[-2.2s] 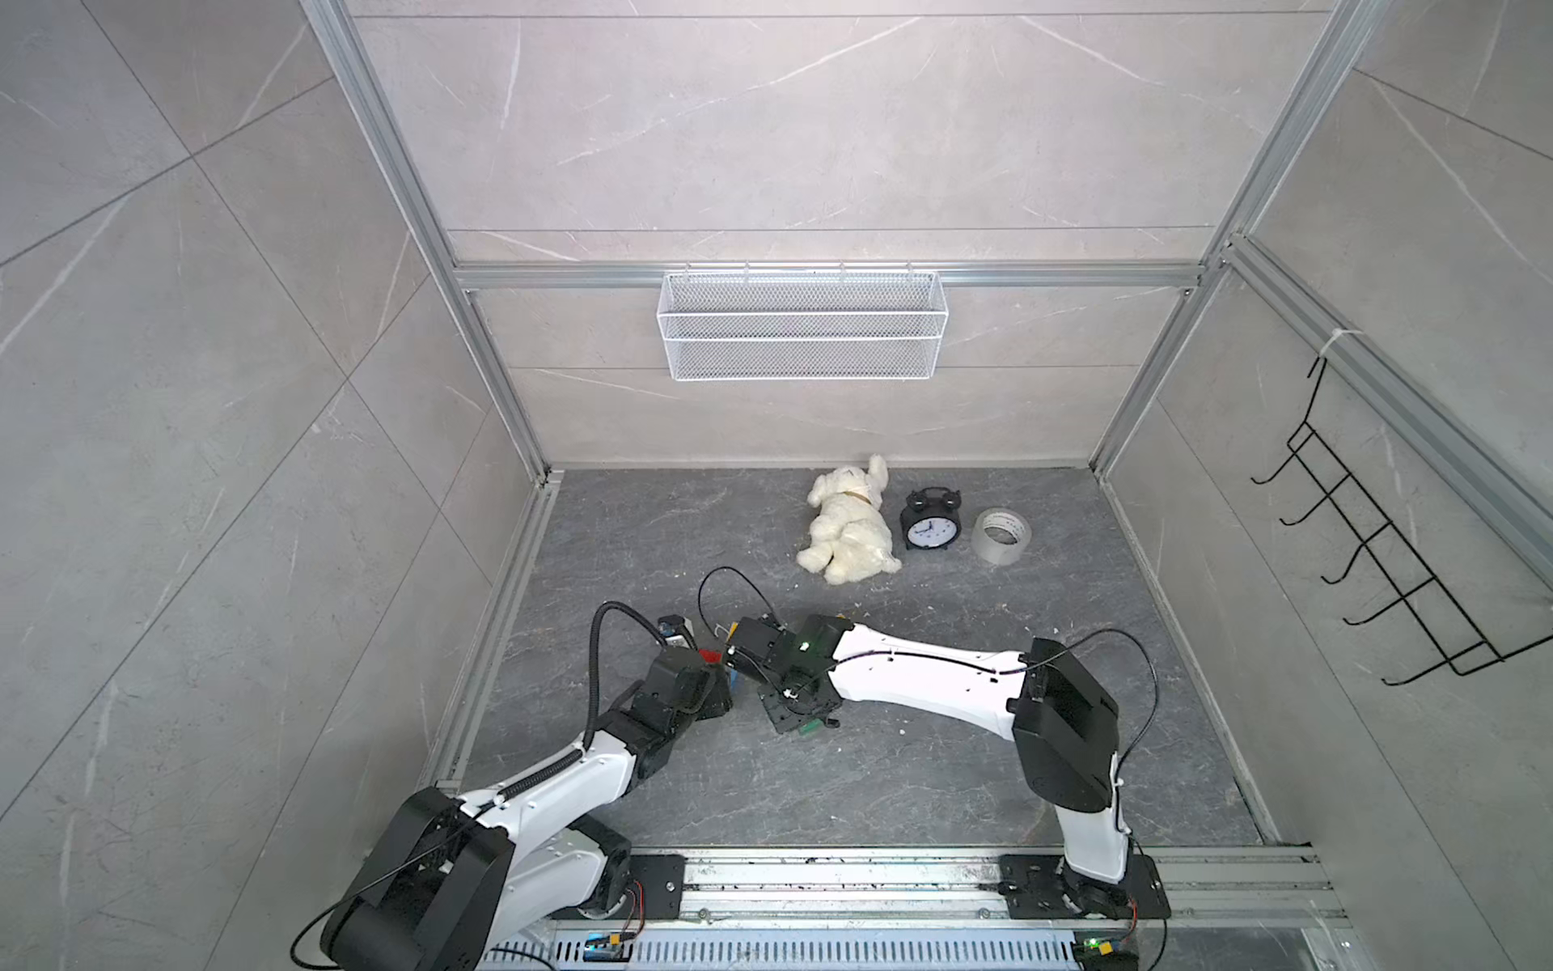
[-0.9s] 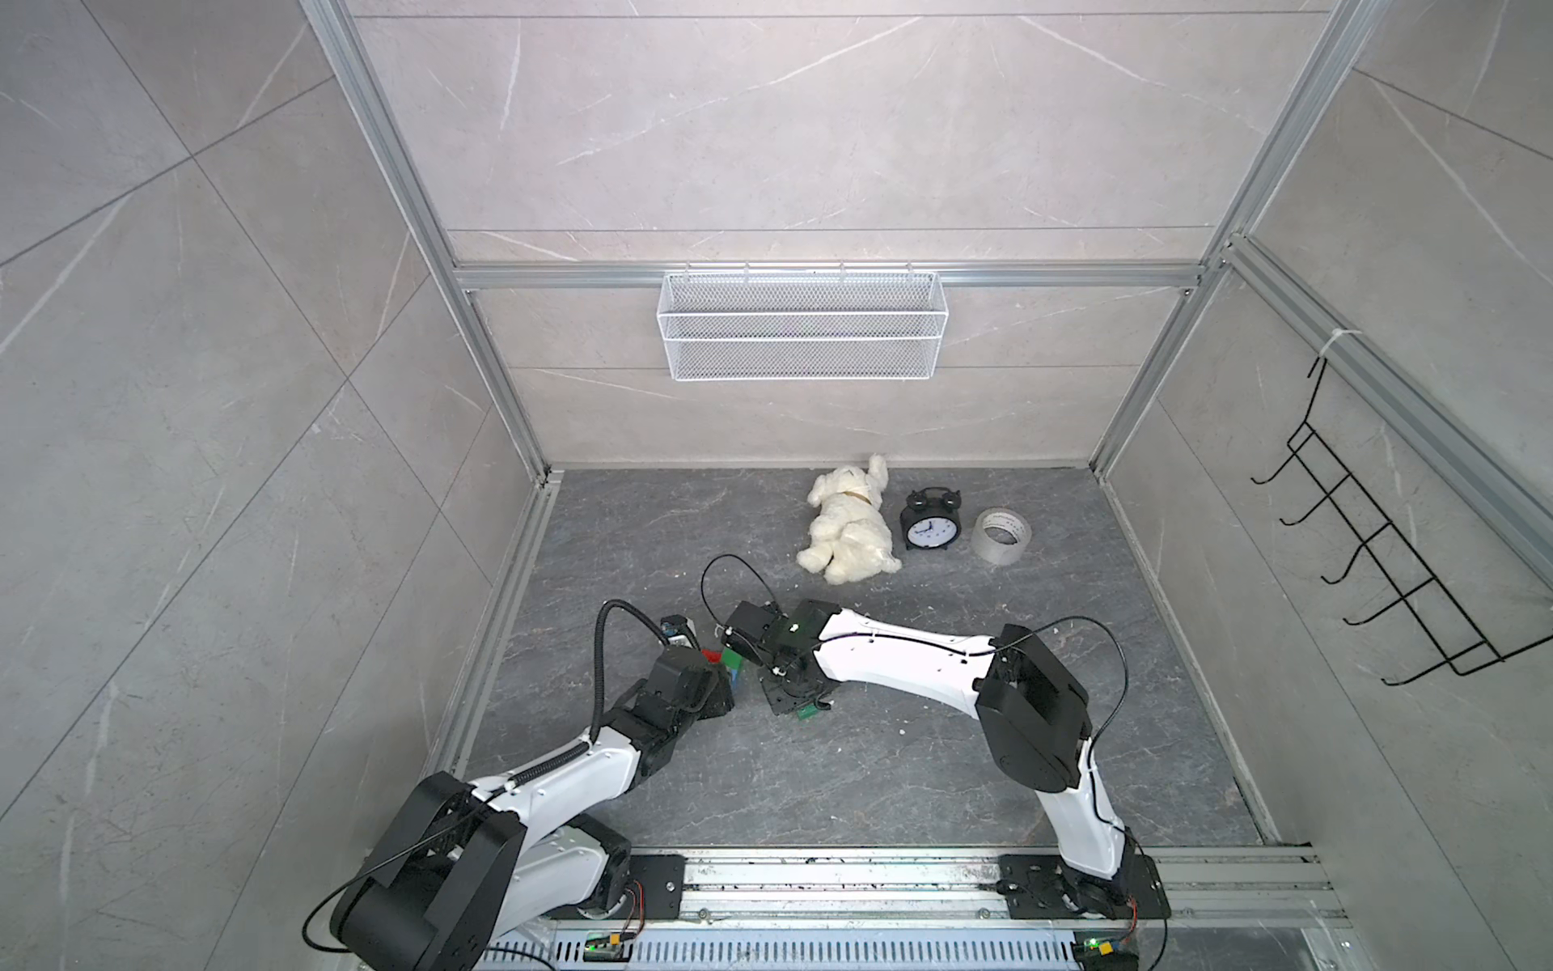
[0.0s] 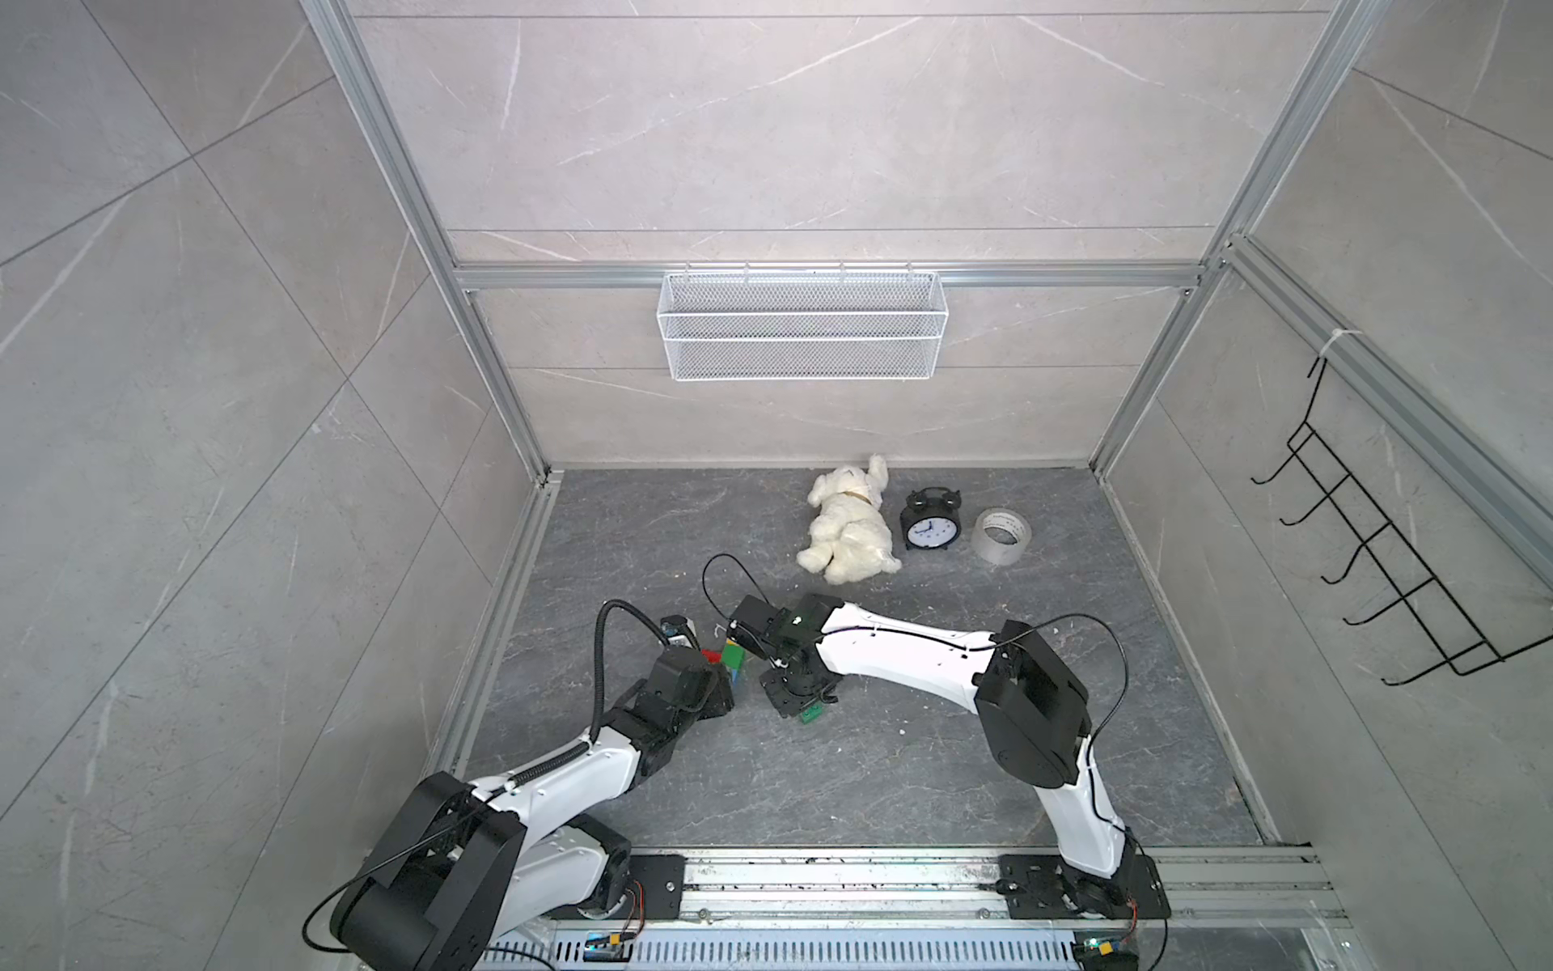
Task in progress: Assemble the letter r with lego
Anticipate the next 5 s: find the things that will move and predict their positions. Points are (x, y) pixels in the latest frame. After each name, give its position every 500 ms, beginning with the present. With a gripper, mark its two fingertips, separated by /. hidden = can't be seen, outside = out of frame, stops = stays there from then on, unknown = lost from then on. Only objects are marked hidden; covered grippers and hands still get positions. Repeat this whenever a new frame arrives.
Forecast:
green lego brick: (811, 711) (813, 714) (806, 708) (800, 676) (823, 609) (834, 616) (840, 621) (841, 624) stops
robot's right gripper: (793, 703)/(809, 692) (794, 707)/(810, 695) (794, 706)/(809, 694) (766, 661)/(781, 649) (803, 598)/(818, 587) (813, 595)/(828, 584) (824, 612)/(839, 601) (823, 615)/(838, 605) (829, 614)/(844, 604) stops

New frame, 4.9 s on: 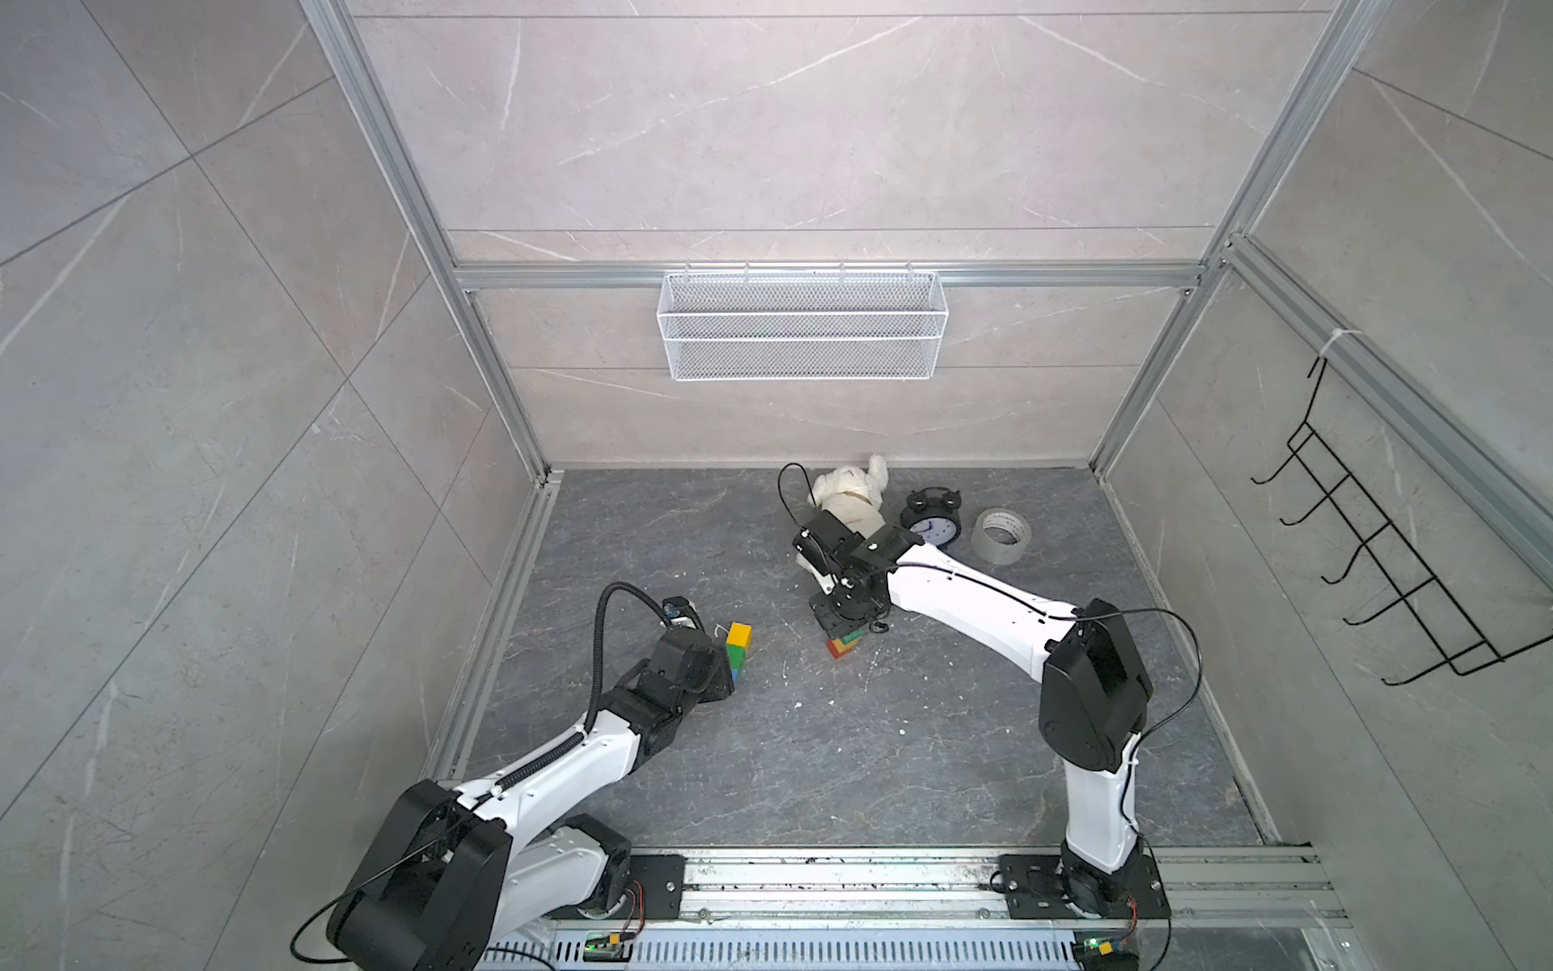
yellow and red lego stack: (840, 643) (840, 643) (835, 647) (828, 643) (826, 631) (818, 636) (810, 642) (808, 647) (811, 653) (820, 667) (820, 672)
red lego brick: hidden hidden hidden (817, 611) (818, 597) (807, 602) (798, 607) hidden hidden hidden (813, 643)
robot's left gripper: (690, 663)/(727, 658) (690, 664)/(727, 658) (695, 658)/(733, 653) (757, 620)/(799, 645) (792, 626)/(827, 666) (804, 628)/(832, 660) (814, 628)/(832, 647) (811, 636)/(827, 654) (813, 649)/(828, 663) (823, 663)/(840, 678) (780, 626)/(832, 656)
robot's right gripper: (834, 623)/(849, 613) (825, 615)/(841, 606) (825, 615)/(841, 607) (821, 612)/(837, 604) (828, 608)/(843, 601) (821, 613)/(834, 605) (818, 613)/(831, 605) (817, 623)/(844, 606) (848, 617)/(876, 601) (850, 618)/(880, 603) (881, 605)/(914, 593)

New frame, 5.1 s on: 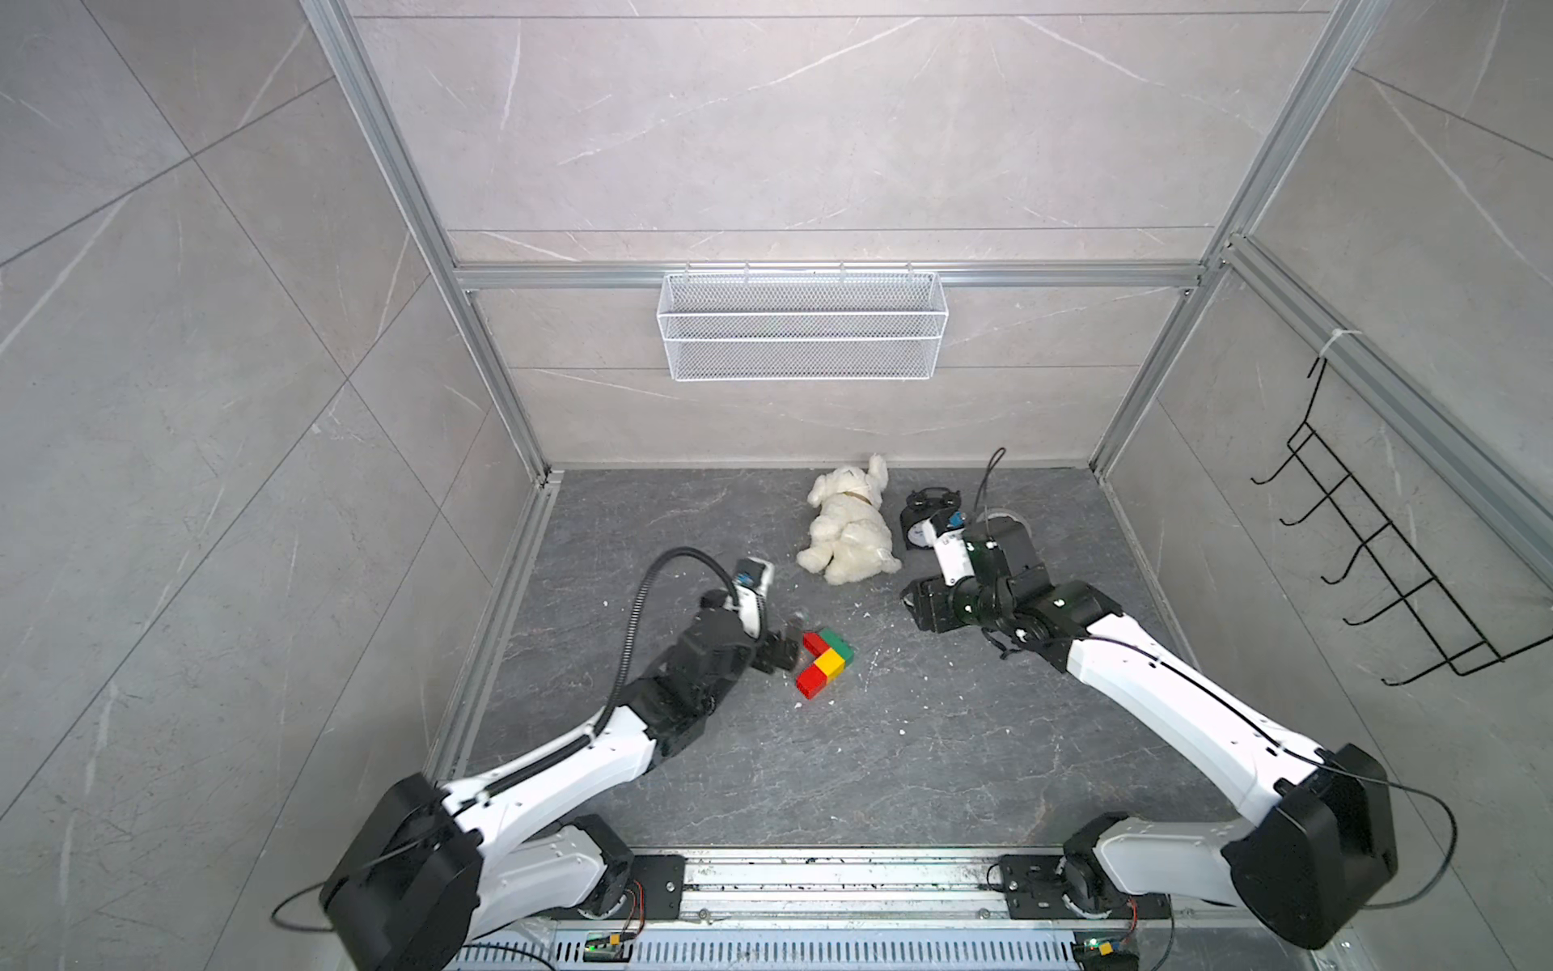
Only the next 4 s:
robot's left gripper: (739, 588)/(799, 609) (598, 623)/(658, 622) (581, 618)/(640, 610) (588, 616)/(646, 610) stops
robot's right gripper: (902, 595)/(938, 586) (974, 595)/(1018, 594) (983, 611)/(1045, 612) (978, 607)/(1040, 606) (982, 597)/(1043, 599) stops

